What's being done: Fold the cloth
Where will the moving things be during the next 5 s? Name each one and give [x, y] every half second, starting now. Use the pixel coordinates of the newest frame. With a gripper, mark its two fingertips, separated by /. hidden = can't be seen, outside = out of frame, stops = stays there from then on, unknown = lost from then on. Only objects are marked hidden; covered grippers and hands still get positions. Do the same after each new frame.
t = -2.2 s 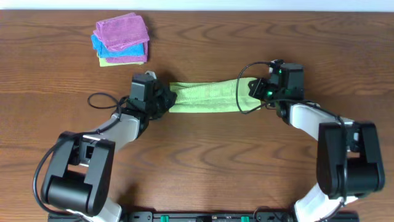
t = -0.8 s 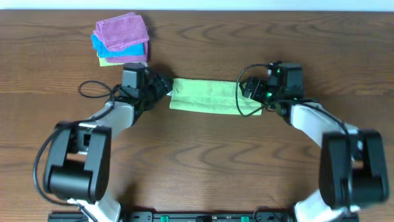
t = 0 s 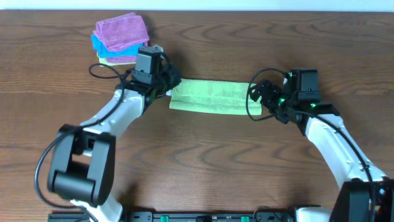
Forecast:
light green cloth: [215, 97] [215, 97] [215, 97] [215, 97] [212, 96] [207, 95] [201, 94] [192, 91] [187, 92] [183, 92] [181, 92]
robot's left gripper: [179, 74]/[180, 74] [178, 89]/[179, 89] [179, 92]/[179, 92] [179, 93]/[179, 93] [179, 96]/[179, 95] [180, 90]/[180, 90] [179, 92]/[180, 92] [176, 84]/[176, 84] [157, 87]/[158, 86] [151, 89]/[152, 89] [153, 92]/[153, 91]
robot's right gripper: [250, 90]/[270, 106] [246, 100]/[264, 118] [239, 94]/[255, 111] [245, 98]/[245, 98] [241, 91]/[241, 91] [223, 81]/[223, 81] [214, 84]/[214, 84] [204, 82]/[204, 82] [200, 84]/[200, 84] [196, 81]/[196, 81] [193, 78]/[193, 78]

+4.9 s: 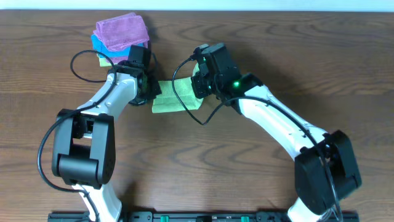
light green cloth: [182, 92] [181, 90] [177, 90] [171, 91] [168, 93] stops
robot's left gripper: [152, 93]/[152, 93] [156, 94]/[157, 94] [158, 94]/[158, 94] [156, 94]/[157, 93] [140, 82]/[140, 81] [126, 76]/[127, 76] [122, 75]/[123, 74] [103, 87]/[123, 69] [114, 90]/[131, 72] [136, 98]/[152, 79] [144, 117]/[154, 94]
robot's right gripper: [195, 79]/[195, 79] [191, 77]/[191, 77] [177, 76]/[177, 76] [168, 80]/[168, 80] [163, 91]/[163, 91] [156, 97]/[157, 96] [143, 100]/[162, 85] [163, 99]/[188, 86] [215, 87]/[245, 78] [255, 130]/[285, 126] [262, 143]/[291, 145]

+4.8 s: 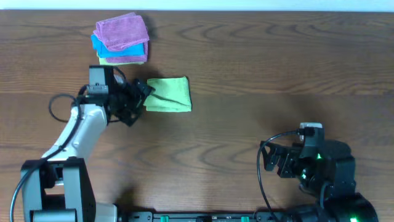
light green cloth: [167, 94] [167, 94] [168, 92] [168, 73] [157, 43] [138, 24] [129, 21] [125, 25] stops
robot's left gripper: [142, 111]/[154, 90] [150, 114]/[159, 92] [157, 103]/[161, 92] [165, 78]/[165, 77] [150, 21]/[150, 20] [124, 12]/[124, 11] [120, 17]/[121, 16] [114, 32]/[116, 27] [100, 39]/[108, 23] [88, 41]/[103, 21] [81, 41]/[103, 23]

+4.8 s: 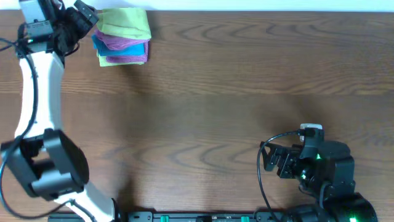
robot's left gripper: [77, 31]/[95, 11] [101, 45]/[126, 33] [117, 50]/[144, 43] [112, 81]/[142, 80] [104, 127]/[135, 128] [96, 147]/[128, 147] [100, 155]/[131, 156] stops
robot's right gripper: [262, 144]/[290, 146] [262, 144]/[290, 146] [262, 144]/[290, 146] [262, 144]/[290, 146] [262, 144]/[290, 146] [262, 144]/[290, 146] [262, 144]/[290, 146] [262, 144]/[290, 146] [262, 144]/[290, 146] [267, 142]/[298, 143] [272, 153]/[304, 150]

